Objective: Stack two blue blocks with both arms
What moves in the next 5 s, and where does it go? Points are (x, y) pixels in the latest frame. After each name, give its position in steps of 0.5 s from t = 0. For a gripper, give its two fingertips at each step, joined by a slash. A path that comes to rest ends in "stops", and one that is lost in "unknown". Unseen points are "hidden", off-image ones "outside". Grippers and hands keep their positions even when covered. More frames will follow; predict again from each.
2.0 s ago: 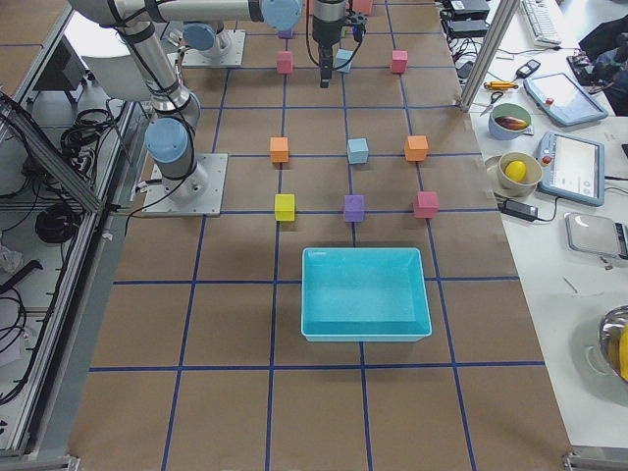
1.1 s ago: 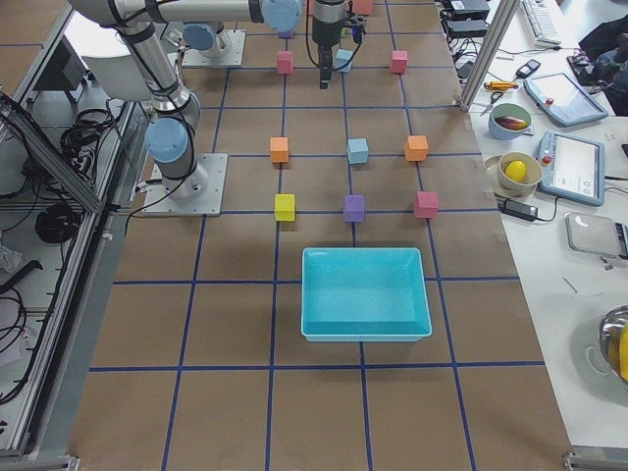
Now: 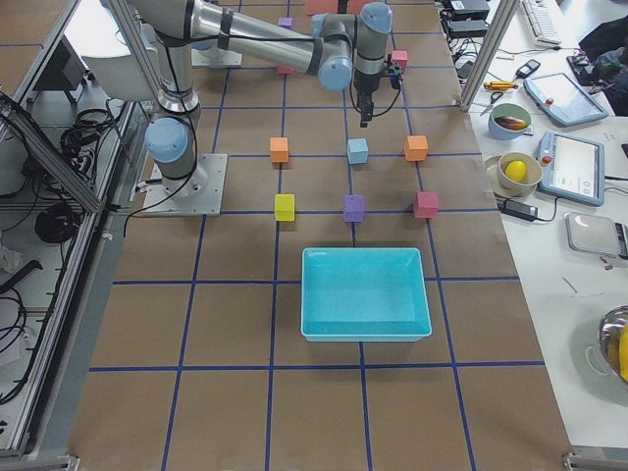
light blue block: (357, 150) (357, 150) (357, 150) (357, 150) (367, 135) (378, 120) (386, 106) (382, 104) stops
robot's left gripper: (342, 21)/(340, 34) (344, 39)/(340, 52) (344, 51)/(341, 64) (343, 55)/(340, 68) (343, 59)/(340, 69) (343, 60)/(341, 68) (345, 58)/(342, 66) (355, 51)/(353, 59) (363, 40)/(361, 48) (370, 36)/(368, 44) (373, 35)/(372, 43)
robot's right gripper: (360, 107)/(363, 126) (369, 128)/(375, 146) (361, 137)/(366, 155) (356, 142)/(360, 157) (371, 134)/(373, 145) (387, 106)/(387, 117) (386, 99)/(386, 108) (382, 97)/(383, 106) stops

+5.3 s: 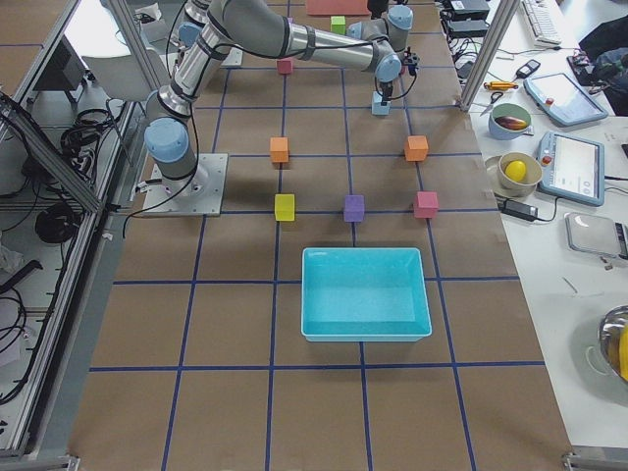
light blue block: hidden hidden hidden (385, 72) (384, 85) stops
robot's left gripper: (374, 37)/(372, 45) (376, 44)/(375, 52) (377, 56)/(378, 64) (383, 73)/(384, 82) (381, 84)/(382, 93) (380, 86)/(381, 95) (379, 88)/(381, 97) (381, 88)/(382, 97) (381, 89)/(382, 98) (380, 85)/(383, 98) (381, 64)/(384, 78)
robot's right gripper: (382, 89)/(383, 105) (385, 86)/(387, 103) (369, 87)/(370, 106) (343, 85)/(342, 102) (333, 83)/(333, 100) (330, 78)/(329, 97) (330, 77)/(328, 96) stops

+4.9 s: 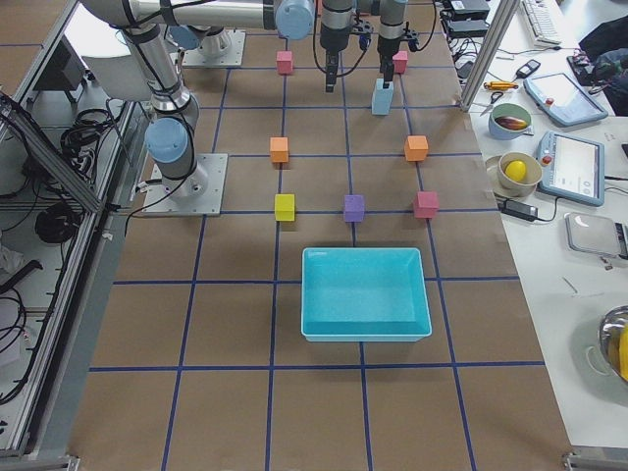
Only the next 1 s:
robot's left gripper: (382, 72)/(385, 86) (370, 27)/(371, 40) outside/(341, 8)

